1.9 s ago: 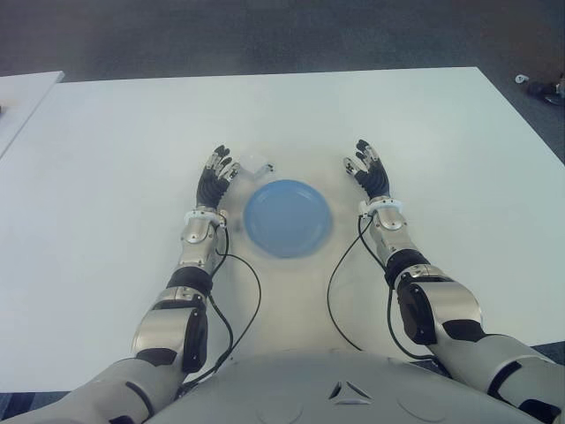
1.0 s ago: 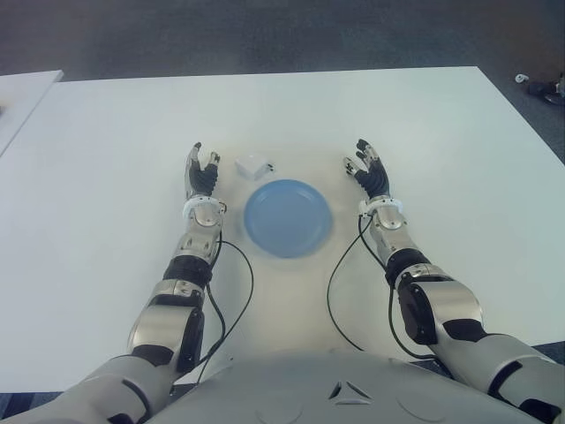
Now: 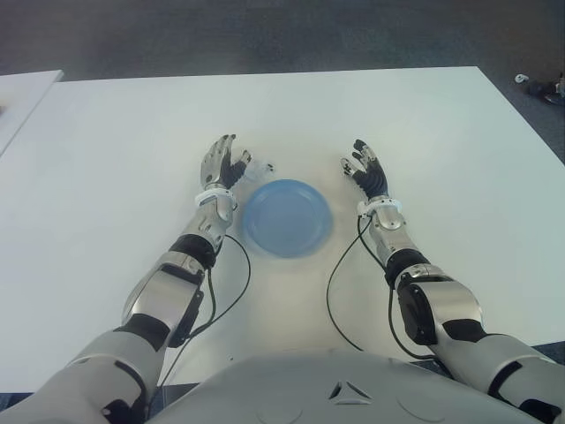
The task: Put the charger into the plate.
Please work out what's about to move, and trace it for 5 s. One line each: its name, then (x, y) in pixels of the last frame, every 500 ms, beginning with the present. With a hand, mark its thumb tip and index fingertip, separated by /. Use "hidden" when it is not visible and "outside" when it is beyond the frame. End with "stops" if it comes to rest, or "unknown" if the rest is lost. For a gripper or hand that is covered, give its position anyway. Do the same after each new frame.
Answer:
hand on the left: (247, 152)/(234, 135) (254, 157)/(243, 139) (259, 161)/(249, 142) (259, 161)/(250, 142) (259, 161)/(251, 142) (258, 162)/(252, 143) (256, 165)/(252, 143) (252, 168)/(250, 145) (254, 172)/(255, 146) (260, 173)/(258, 145) (263, 172)/(260, 143)

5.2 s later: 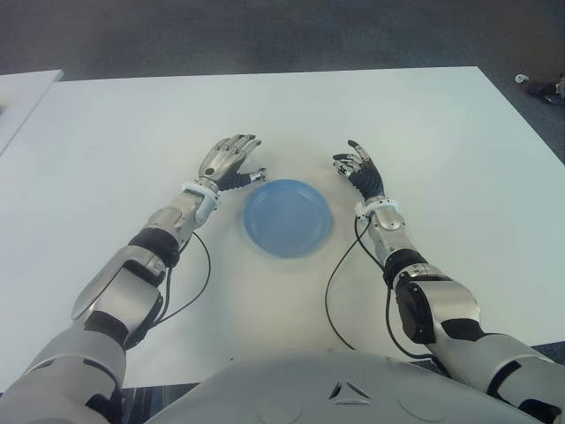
hand on the left: (263, 170)/(260, 141) (262, 173)/(256, 148) (252, 178)/(241, 153) (242, 185)/(233, 157) (243, 185)/(232, 157) (244, 185)/(231, 157) (244, 185)/(231, 157) (244, 185)/(232, 157) (245, 184)/(234, 157) stops

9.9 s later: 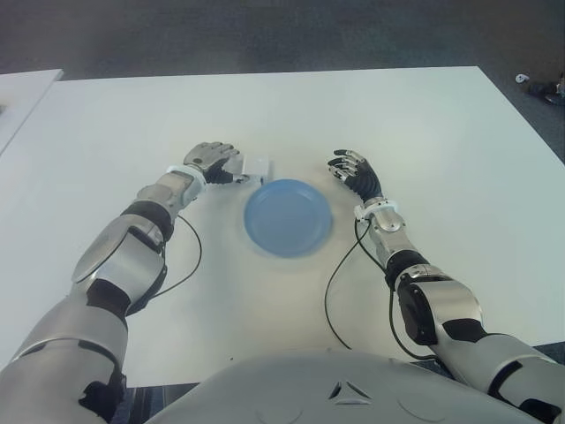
hand on the left: (248, 178)/(239, 152) (249, 173)/(238, 147) (248, 172)/(237, 146) (250, 174)/(242, 147) (251, 173)/(245, 145) (253, 168)/(246, 139) (255, 163)/(248, 133) (257, 160)/(249, 129) (256, 157)/(249, 124) (253, 179)/(254, 142) (246, 187)/(251, 148)

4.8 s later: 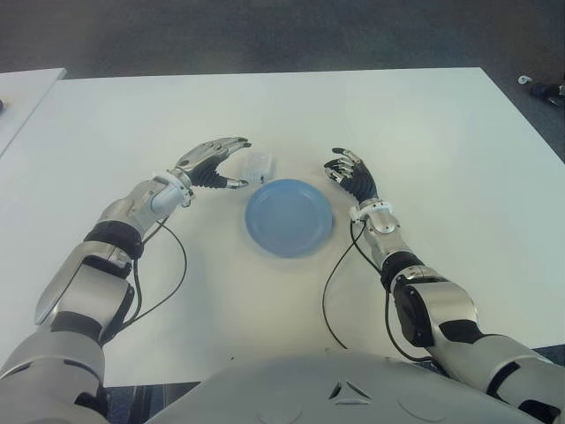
hand on the left: (247, 184)/(251, 145) (245, 191)/(251, 152) (243, 195)/(250, 156) (243, 194)/(248, 157) (245, 192)/(249, 157) (247, 189)/(248, 156) (246, 188)/(248, 154) (244, 188)/(250, 153) (240, 191)/(254, 154) (237, 190)/(255, 156) (234, 190)/(254, 158)

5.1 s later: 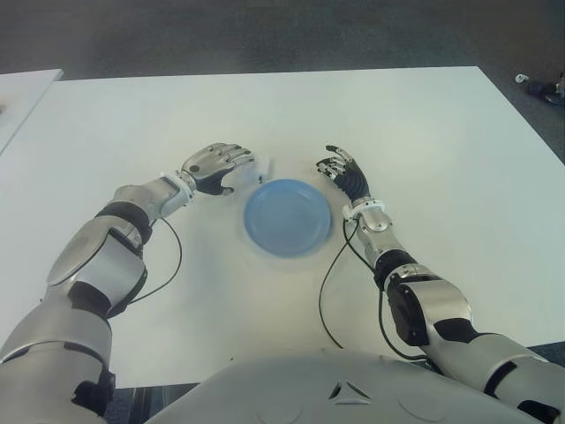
white charger: (256, 169) (256, 169) (256, 169) (257, 169) (259, 170) (263, 175) (251, 182) (245, 189) (231, 197) (226, 209) (225, 214)
hand on the left: (234, 190)/(254, 159) (235, 193)/(254, 162) (237, 196)/(253, 163) (239, 197)/(254, 163) (236, 198)/(256, 167) (228, 198)/(259, 175) (210, 201)/(246, 181) (203, 208)/(240, 188) (188, 219)/(227, 195) (178, 245)/(218, 214) (177, 254)/(217, 221)

